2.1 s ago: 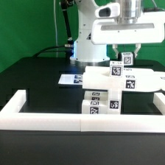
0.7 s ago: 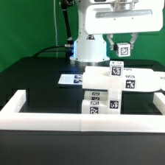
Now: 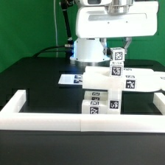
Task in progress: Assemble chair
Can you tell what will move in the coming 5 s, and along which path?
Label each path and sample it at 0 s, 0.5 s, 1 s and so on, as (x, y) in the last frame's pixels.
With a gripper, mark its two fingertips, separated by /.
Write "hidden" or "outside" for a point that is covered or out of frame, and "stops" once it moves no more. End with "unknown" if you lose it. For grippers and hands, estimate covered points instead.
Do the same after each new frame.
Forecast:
white cube nut with tags: (117, 55) (119, 56) (118, 57) (117, 57) (117, 57) (115, 59) (115, 60) (115, 61) (114, 61) (113, 61) (112, 61)
gripper: (110, 55)/(121, 54) (111, 56)/(121, 56) (110, 57)/(121, 56) (109, 57)/(120, 56) (109, 57)/(120, 56) (108, 57)/(119, 57) (107, 61)/(118, 60) (107, 60)/(118, 60) (107, 60)/(118, 60) (108, 60)/(119, 61) (109, 60)/(119, 61)

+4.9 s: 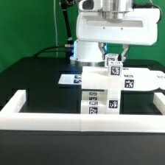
white chair assembly: (117, 86) (116, 85) (115, 85) stops
gripper: (108, 60)/(119, 61) (111, 60)/(120, 61) (115, 59)/(122, 61) (109, 59)/(129, 61) (104, 61)/(129, 61) (102, 61)/(127, 60) (107, 61)/(121, 60) (109, 61)/(120, 60) (109, 60)/(120, 60) (110, 60)/(121, 61) (112, 60)/(121, 61)

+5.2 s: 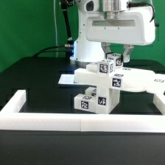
white cube nut with tags: (115, 60) (115, 60) (115, 60) (115, 60) (115, 60) (116, 61) (116, 61) (116, 61) (118, 61) (119, 61) (119, 61)
gripper: (113, 60)/(121, 61) (109, 59)/(131, 61) (105, 61)/(130, 60) (104, 62)/(128, 60) (105, 62)/(124, 59) (109, 61)/(120, 60) (110, 61)/(122, 61) (112, 60)/(122, 61) (114, 60)/(122, 61) (116, 60)/(124, 62) (113, 59)/(132, 61)

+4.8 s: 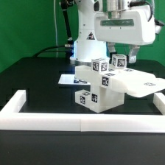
white cube nut with tags: (119, 61) (120, 61) (120, 61) (120, 61) (120, 61) (120, 61) (121, 62) (122, 62) stops
gripper: (115, 59)/(130, 62) (111, 60)/(134, 61) (108, 60)/(134, 60) (109, 61)/(130, 60) (114, 60)/(125, 60) (115, 60)/(126, 60) (117, 60)/(127, 61) (118, 60)/(127, 61) (114, 60)/(136, 61) (111, 61)/(137, 60) (111, 61)/(136, 60)

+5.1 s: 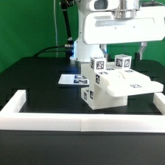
gripper: (111, 61)/(136, 60) (117, 61)/(128, 60) (117, 61)/(128, 60) (117, 61)/(129, 61) (118, 60)/(129, 61) (120, 60)/(128, 61) (115, 60)/(135, 61) (113, 60)/(138, 61) (112, 61)/(137, 60) (116, 61)/(133, 60) (119, 61)/(130, 61)

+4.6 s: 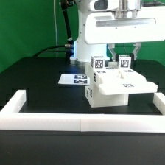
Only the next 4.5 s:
gripper: (116, 61)/(133, 60) (119, 61)/(130, 61) (120, 60)/(130, 61) (122, 60)/(130, 61) (124, 60)/(130, 61) (121, 59)/(134, 62) (118, 60)/(139, 61) (116, 61)/(141, 61) (115, 61)/(141, 60) (122, 61)/(134, 60)

